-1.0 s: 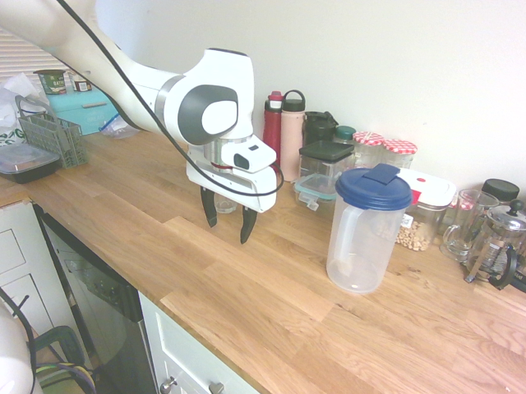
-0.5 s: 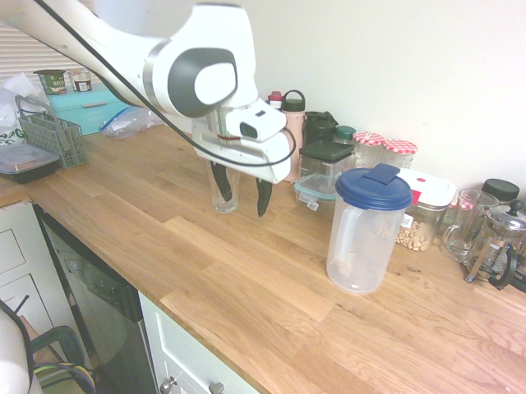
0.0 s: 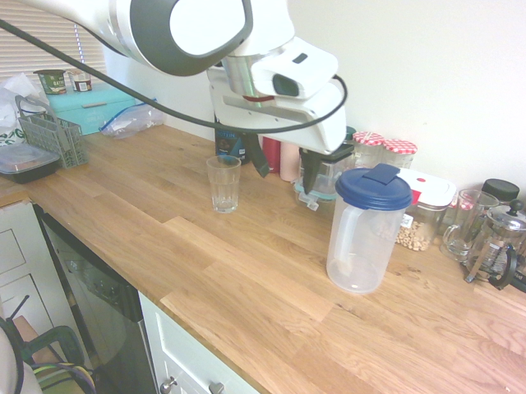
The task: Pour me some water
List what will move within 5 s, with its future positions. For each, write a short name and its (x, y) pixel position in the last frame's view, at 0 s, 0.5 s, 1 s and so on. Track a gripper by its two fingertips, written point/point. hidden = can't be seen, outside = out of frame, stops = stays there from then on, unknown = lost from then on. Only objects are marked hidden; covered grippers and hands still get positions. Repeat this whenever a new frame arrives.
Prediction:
clear plastic pitcher with blue lid: (367, 228) (367, 228) (367, 228) (367, 228) (366, 228) (365, 227) (343, 192) (286, 155) (250, 149) (247, 163) (251, 174)
gripper: (303, 183)/(263, 169) (345, 220)/(298, 200) (371, 224)/(324, 205) (371, 223)/(327, 206) (366, 226)/(339, 215) (356, 222)/(346, 218) (342, 184)/(335, 182) (281, 137)/(274, 138) (256, 115)/(250, 117) (258, 134)/(254, 136) (255, 132)/(251, 134)

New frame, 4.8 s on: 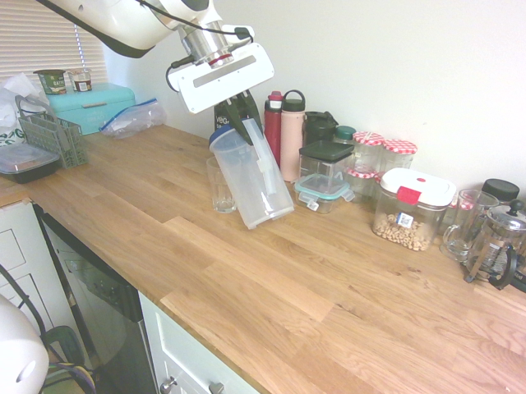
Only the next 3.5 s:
clear plastic pitcher with blue lid: (250, 173) (252, 175) (247, 171) (244, 135) (285, 158) (332, 191) (361, 207) (380, 218)
gripper: (256, 132)/(252, 134) (256, 133)/(252, 136) (253, 133)/(248, 135) (249, 95)/(243, 97) (292, 117)/(285, 118) (334, 189)/(328, 188) (365, 214)/(359, 211) (355, 221)/(350, 219)

